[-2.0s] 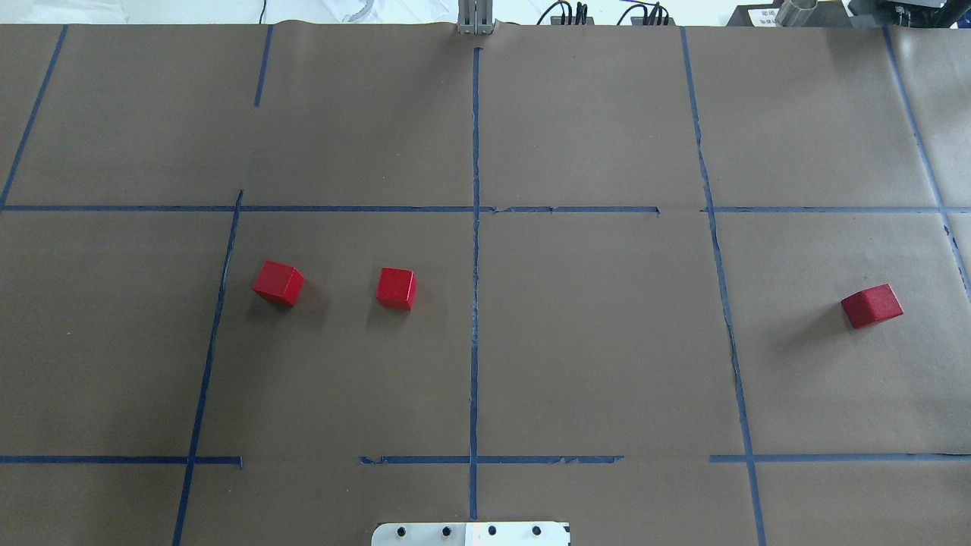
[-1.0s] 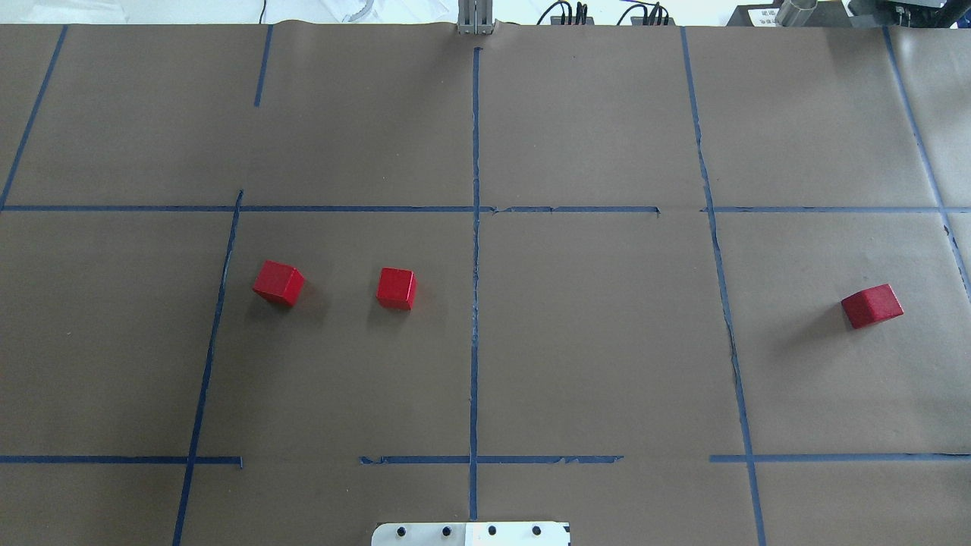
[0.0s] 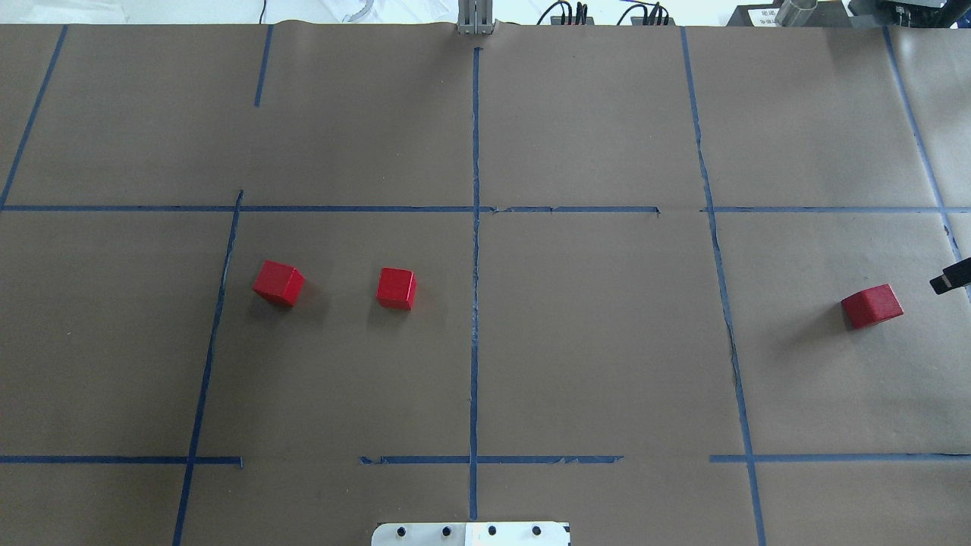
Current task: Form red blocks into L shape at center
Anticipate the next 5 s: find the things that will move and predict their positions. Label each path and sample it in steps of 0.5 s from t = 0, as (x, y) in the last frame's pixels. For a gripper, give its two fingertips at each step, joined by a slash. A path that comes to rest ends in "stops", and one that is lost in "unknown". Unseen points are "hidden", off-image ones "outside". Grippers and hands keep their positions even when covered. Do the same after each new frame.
red block: (872, 306) (872, 306) (872, 306) (872, 306) (875, 306) (726, 293) (576, 308) (487, 314) (481, 312) (475, 309) (472, 311)
robot's right gripper: (935, 288)/outside (885, 306)/(934, 292) (870, 315)/(919, 299) (859, 316)/(904, 302) (848, 304)/(876, 296) (690, 290)/(720, 288) (538, 319)/(572, 320) (473, 319)/(506, 321) (464, 317)/(497, 320) (460, 315)/(493, 317) (456, 316)/(489, 318)

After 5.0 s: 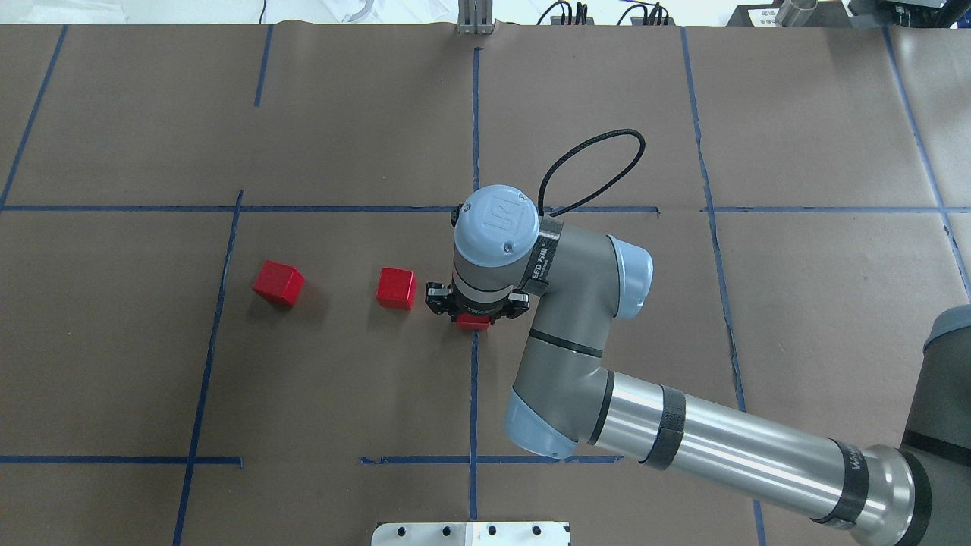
robot's left gripper: outside outside (14, 247)/(67, 259) (216, 274)/(268, 286) (319, 303)/(377, 311) (343, 289)/(400, 296) (357, 277)/(413, 281) (369, 273)/(424, 276) (371, 278)/(425, 281) (380, 284)/(423, 286) (408, 257)/(441, 258)
robot's right gripper: (456, 316)/(489, 318) (443, 309)/(499, 312) (493, 270)/(553, 278) (573, 246)/(633, 260) (605, 250)/(666, 264) (610, 253)/(670, 267) (612, 253)/(672, 268) stops

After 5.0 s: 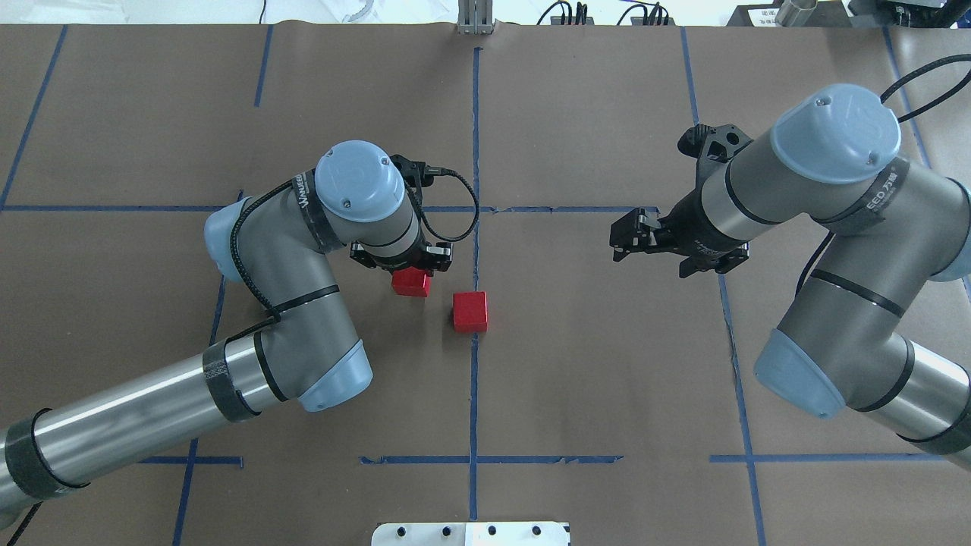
red block: (411, 276) (454, 250) (466, 261) (468, 272) stops
robot's left gripper: (408, 257)/(441, 258) (436, 244)/(468, 242) (451, 257)/(483, 255) (454, 269)/(486, 266) (454, 271)/(486, 268) (454, 272)/(486, 269) (457, 279)/(489, 277) (453, 279)/(493, 277) (442, 268)/(499, 265) (336, 237)/(393, 243) (256, 255)/(312, 265)
robot's right gripper: (618, 256)/(678, 270) (630, 261)/(690, 276) (644, 269)/(704, 284) (645, 270)/(706, 285) (646, 270)/(707, 285) (646, 270)/(707, 285) (646, 270)/(707, 285) (646, 270)/(707, 285) (647, 270)/(707, 285) (654, 273)/(715, 288) (655, 274)/(716, 289)

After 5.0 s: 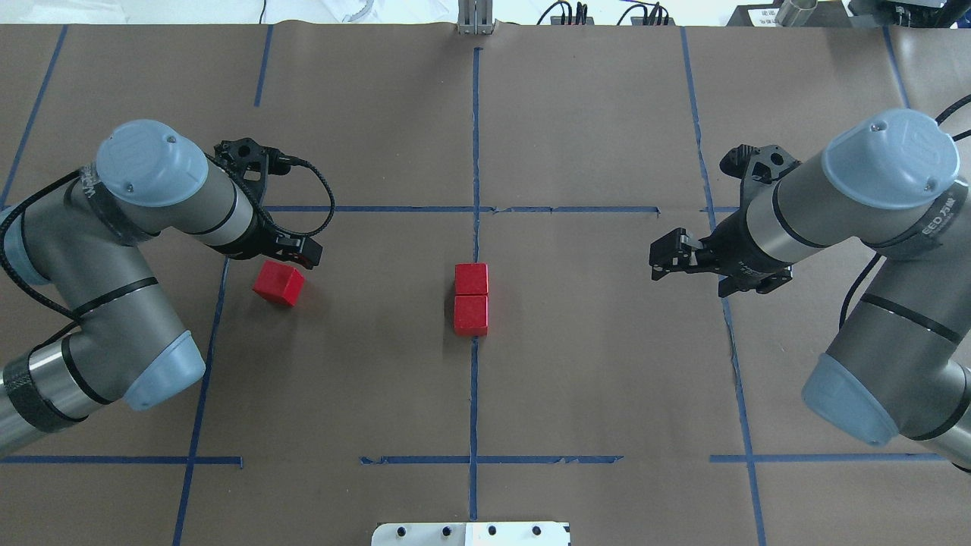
red block: (278, 284) (278, 284) (278, 284) (278, 284) (287, 272) (296, 260) (323, 261) (359, 268) (395, 275) (405, 278) (420, 275)
robot's left gripper: (256, 255)/(312, 265) (257, 275)/(313, 280) (254, 278)/(310, 284) (255, 279)/(310, 286) (261, 280)/(309, 287) (278, 267)/(311, 269) (306, 250)/(340, 244) (356, 277)/(383, 256) (393, 294)/(408, 264) (398, 296)/(407, 265) (414, 292)/(419, 260)

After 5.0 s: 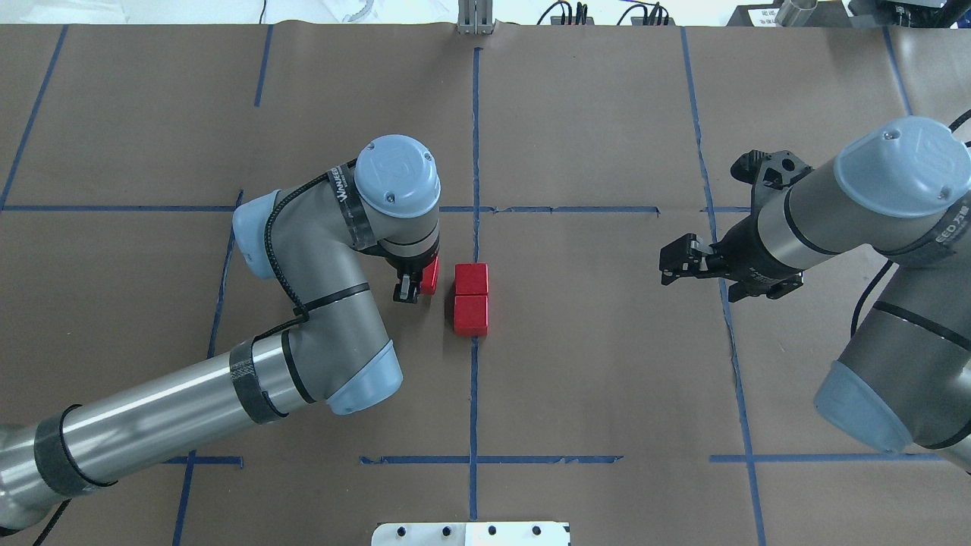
red block: (420, 275) (423, 273) (432, 271) (436, 278) stops
robot's left gripper: (414, 292)/(419, 260) (423, 290)/(425, 258) (428, 289)/(429, 257) (432, 295)/(432, 264) (436, 303)/(437, 271) (436, 303)/(437, 271) (436, 305)/(438, 269) (438, 309)/(440, 256) (430, 313)/(447, 257) (341, 301)/(390, 254) (168, 271)/(234, 250)
robot's right gripper: (665, 279)/(726, 294) (666, 277)/(728, 293) (668, 274)/(729, 290) (668, 274)/(729, 290) (668, 273)/(729, 289) (668, 274)/(729, 289) (668, 274)/(729, 289) (667, 273)/(728, 289) (671, 270)/(733, 286) (716, 240)/(779, 258) (831, 220)/(897, 229)

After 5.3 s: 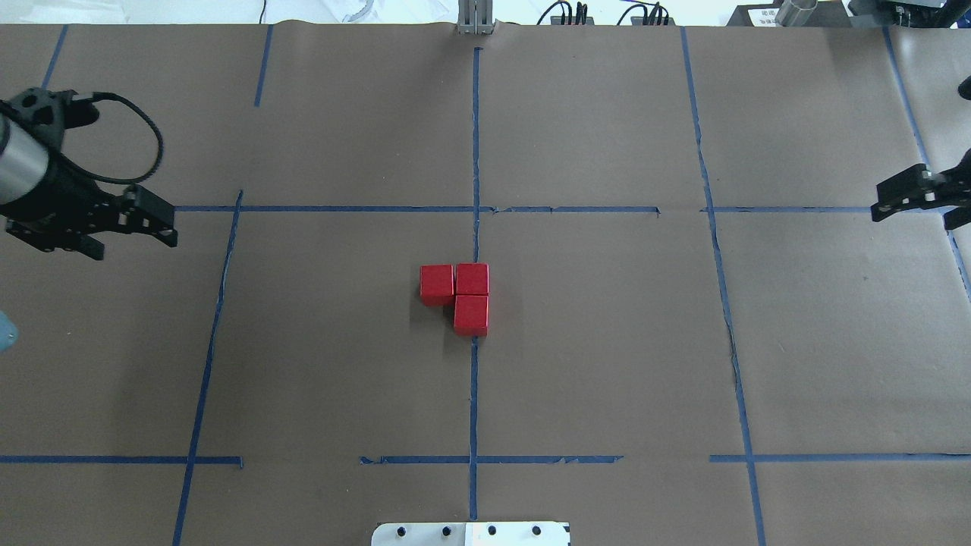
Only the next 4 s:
robot's left gripper: (70, 247)/(138, 238) outside/(12, 226) outside outside outside outside outside outside outside
robot's right gripper: (919, 212)/outside outside outside outside outside outside outside outside outside

